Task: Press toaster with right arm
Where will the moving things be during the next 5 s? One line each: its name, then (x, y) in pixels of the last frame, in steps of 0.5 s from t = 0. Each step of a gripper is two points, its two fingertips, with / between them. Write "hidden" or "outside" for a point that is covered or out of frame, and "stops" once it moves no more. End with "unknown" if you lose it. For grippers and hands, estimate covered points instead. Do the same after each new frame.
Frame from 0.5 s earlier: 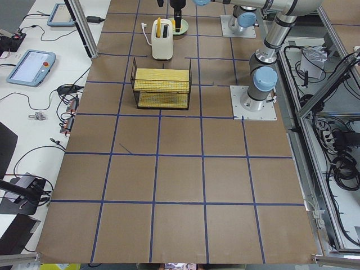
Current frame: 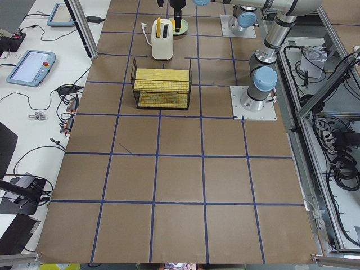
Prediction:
left gripper: (160, 7)/(161, 6) (160, 7)/(164, 6) (160, 7)/(167, 7) (161, 10)/(166, 9) (162, 13)/(164, 13) (163, 16)/(164, 16) (163, 19)/(165, 19) (163, 21)/(165, 20) (164, 21)/(165, 21) (162, 20)/(163, 19) (161, 16)/(162, 15)

